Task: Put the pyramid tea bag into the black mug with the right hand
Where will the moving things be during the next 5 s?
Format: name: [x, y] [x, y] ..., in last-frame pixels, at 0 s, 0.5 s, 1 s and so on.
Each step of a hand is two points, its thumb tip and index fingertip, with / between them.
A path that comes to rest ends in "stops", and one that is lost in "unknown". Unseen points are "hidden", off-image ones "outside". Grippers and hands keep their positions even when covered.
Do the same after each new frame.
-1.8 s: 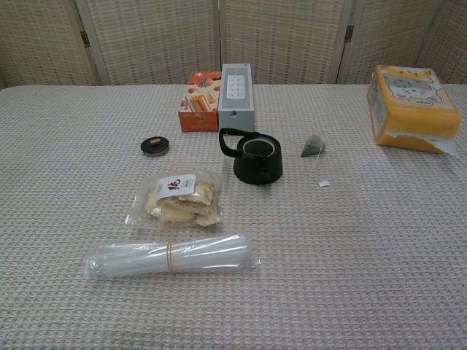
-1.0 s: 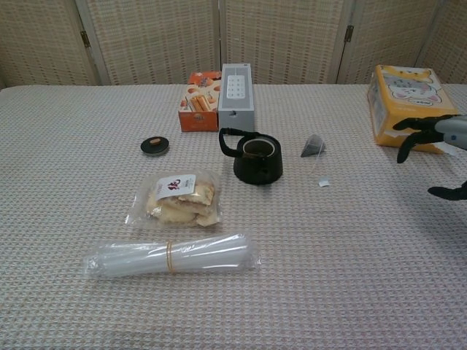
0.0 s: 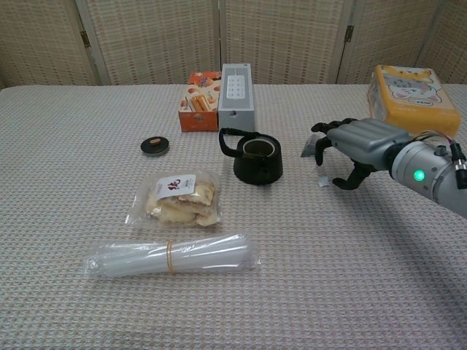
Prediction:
pyramid tea bag: [314, 147] [314, 147] [314, 147] [314, 147] [314, 147] [297, 159] [284, 141] [255, 148] [256, 146] [259, 141] [260, 139]
right robot hand: [334, 181]/[319, 164] [325, 188]/[315, 173] [322, 187]/[317, 176] [324, 186]/[326, 180] [320, 169]/[325, 164] [312, 120]/[321, 115] [294, 66]/[307, 61] [277, 54]/[290, 50] [266, 58]/[278, 54] [262, 65]/[274, 62] [265, 81]/[277, 78]

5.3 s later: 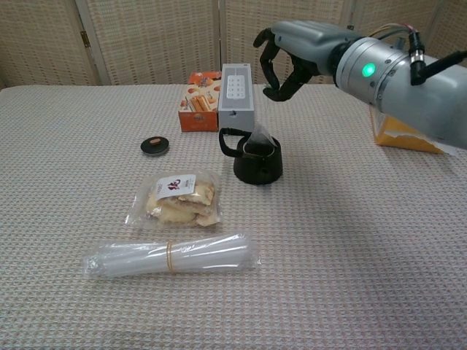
pyramid tea bag: [260, 139] [260, 139] [259, 143] [259, 147] stops
right robot hand: [265, 90]/[277, 87] [261, 90]/[274, 87] [259, 88]/[272, 85] [272, 95]/[286, 92] [296, 109]/[308, 106] [335, 165]/[305, 114] [351, 166]/[307, 102] [353, 154]/[306, 96] [332, 130]/[286, 124] [311, 127]/[271, 139] [295, 133]/[263, 146]

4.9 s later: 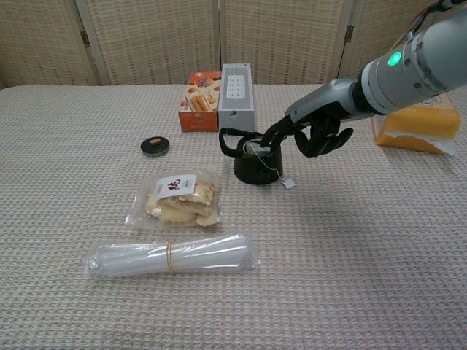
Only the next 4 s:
right robot hand: [298, 133]/[263, 146] [286, 131]/[262, 149] [278, 132]/[255, 149] [277, 141]/[252, 152] [279, 142]/[254, 152] [285, 133]/[259, 137] [305, 100]/[277, 98] [461, 47]/[426, 31] outside

